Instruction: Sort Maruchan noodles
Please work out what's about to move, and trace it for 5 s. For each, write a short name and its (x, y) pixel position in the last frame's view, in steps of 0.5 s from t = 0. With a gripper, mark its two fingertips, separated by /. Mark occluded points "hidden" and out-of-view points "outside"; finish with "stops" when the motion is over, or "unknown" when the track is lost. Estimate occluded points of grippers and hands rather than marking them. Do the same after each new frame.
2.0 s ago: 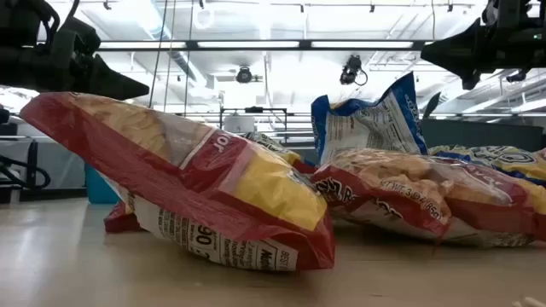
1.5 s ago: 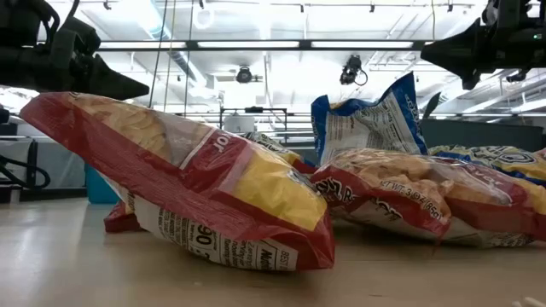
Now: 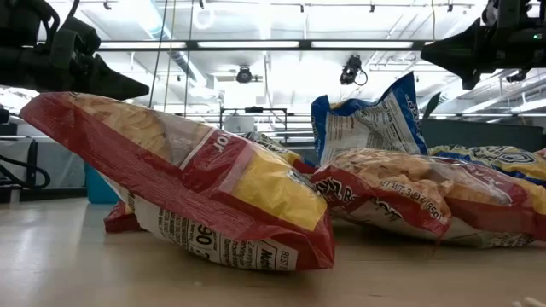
robot's left gripper: (149, 91)/(149, 90) (149, 91)/(149, 90) (149, 91)/(149, 90) (149, 91)/(149, 90) (149, 91)/(149, 90) (149, 91)/(149, 90) (151, 67)/(150, 65) (159, 64)/(158, 61) (160, 102)/(158, 90) (168, 138)/(172, 120) (164, 167)/(167, 156)

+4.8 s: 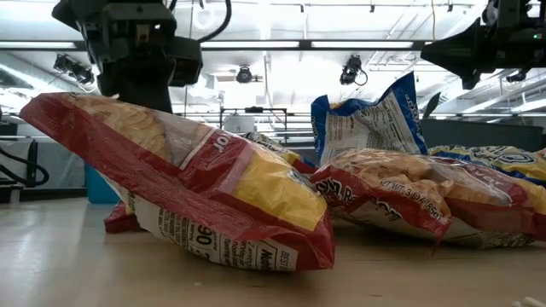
red ramen packet: (158, 194) (147, 193) (179, 172) (239, 137) (288, 125) hidden hidden hidden hidden hidden hidden
red ramen packet: (186, 181) (187, 180) (187, 179) (187, 177) (188, 176) (188, 176) (188, 176) (187, 176) (186, 176) (192, 167) (221, 121)
robot's left gripper: (168, 159)/(173, 144) (162, 157)/(162, 156) (153, 74)/(152, 73) (262, 17)/(262, 16) (292, 95)/(293, 95) (296, 104)/(299, 102) (289, 62)/(290, 45) (215, 82)/(200, 77) (186, 125)/(160, 132) (181, 155)/(153, 167) (175, 166)/(167, 170)

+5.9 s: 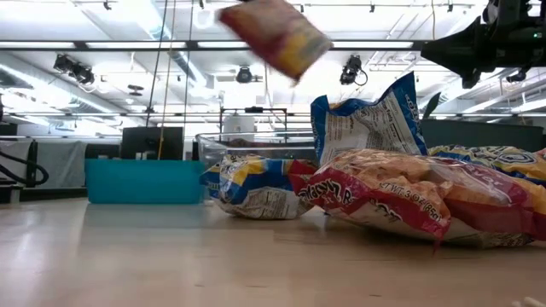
red ramen packet: (275, 37) (305, 82) (300, 128) (298, 160) (305, 170) stops
blue ramen packet: (258, 187) (258, 187) (258, 187) (258, 187) (258, 187) (258, 187) (258, 187) (257, 184) (285, 121) (328, 45) (351, 71)
robot's left gripper: (280, 5)/(280, 5) (312, 70)/(312, 70) (282, 113)/(282, 113) (274, 98)/(274, 101) (282, 88)/(279, 78) (230, 140)/(219, 142) (223, 174)/(209, 181) (222, 176)/(221, 177) (236, 89)/(235, 89) (341, 12)/(340, 12) (373, 29)/(373, 29)

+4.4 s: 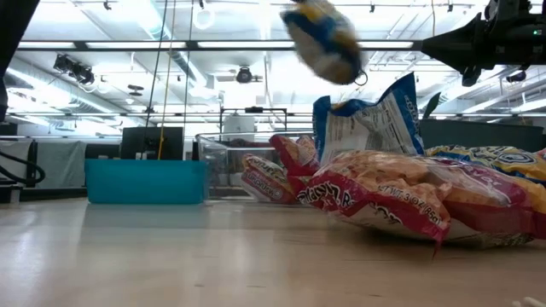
blue ramen packet: (323, 39) (347, 66) (370, 92) (384, 108) hidden hidden hidden hidden hidden hidden hidden
blue ramen packet: (492, 174) (492, 174) (492, 174) (492, 174) (492, 174) (492, 174) (492, 174) (492, 174) (492, 174) (493, 175) (482, 164)
robot's left gripper: (326, 12)/(326, 12) (371, 24)/(371, 24) (382, 69)/(382, 69) (388, 88)/(388, 89) (398, 89)/(401, 91) (375, 59)/(378, 59) (361, 74)/(361, 74) (303, 60)/(302, 61) (262, 51)/(262, 50) (253, 45)/(253, 43) (248, 64)/(248, 62)
robot's right gripper: (422, 42)/(421, 48) (422, 42)/(421, 48) (422, 42)/(421, 48) (422, 41)/(421, 47) (425, 33)/(423, 39) (412, 44)/(410, 51) (388, 58)/(385, 63) (396, 56)/(390, 62) (424, 109)/(409, 120) (434, 159)/(419, 162) (432, 158)/(431, 158)

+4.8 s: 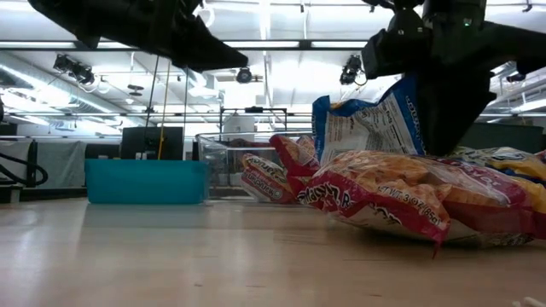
blue ramen packet: (493, 176) (466, 148) (439, 90) (434, 90) hidden hidden hidden hidden hidden hidden hidden
blue ramen packet: (370, 142) (370, 142) (370, 142) (370, 142) (370, 142) (370, 142) (370, 142) (370, 142) (377, 117) (386, 86) (394, 54)
robot's left gripper: (248, 63)/(248, 62) (248, 64)/(248, 63) (248, 64)/(247, 63) (248, 63)/(248, 61) (248, 63)/(248, 60) (246, 62)/(245, 59) (236, 80)/(235, 77) (244, 80)/(244, 79) (247, 89)/(247, 88) (247, 83)/(247, 82) (240, 72)/(238, 69)
robot's right gripper: (432, 165)/(426, 166) (422, 117)/(422, 117) (419, 51)/(419, 51) (415, 35)/(415, 35) (402, 92)/(402, 92) (373, 130)/(371, 130) (338, 70)/(335, 80) (314, 64)/(307, 81) (316, 112)/(310, 117) (331, 85)/(331, 86) (367, 18)/(367, 18)

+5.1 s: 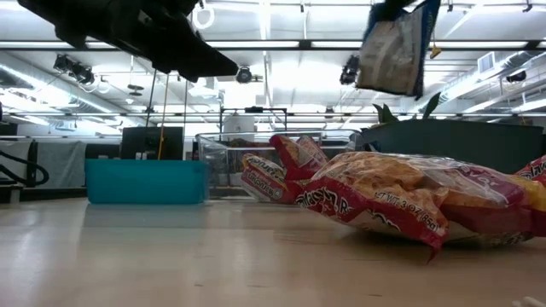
red ramen packet: (430, 200) (430, 200) (430, 200) (430, 200) (430, 200) (430, 200) (429, 200) (428, 201) (385, 177) (332, 146) (290, 122)
robot's left gripper: (238, 70)/(236, 68) (231, 65)/(228, 61) (238, 50)/(236, 47) (226, 84)/(224, 80) (232, 112)/(226, 100) (280, 162)/(278, 154) (300, 177)/(302, 171) (314, 186)/(317, 183) (306, 107)/(306, 106) (304, 20)/(304, 20) (271, 94)/(271, 94)
robot's right gripper: (377, 21)/(377, 22) (423, 73)/(423, 73) (411, 120)/(413, 120) (386, 70)/(385, 75) (394, 83)/(386, 90) (440, 88)/(430, 98) (425, 83)/(420, 89) (407, 68)/(405, 73) (407, 65)/(405, 69) (405, 63)/(404, 67) (404, 61)/(403, 66)

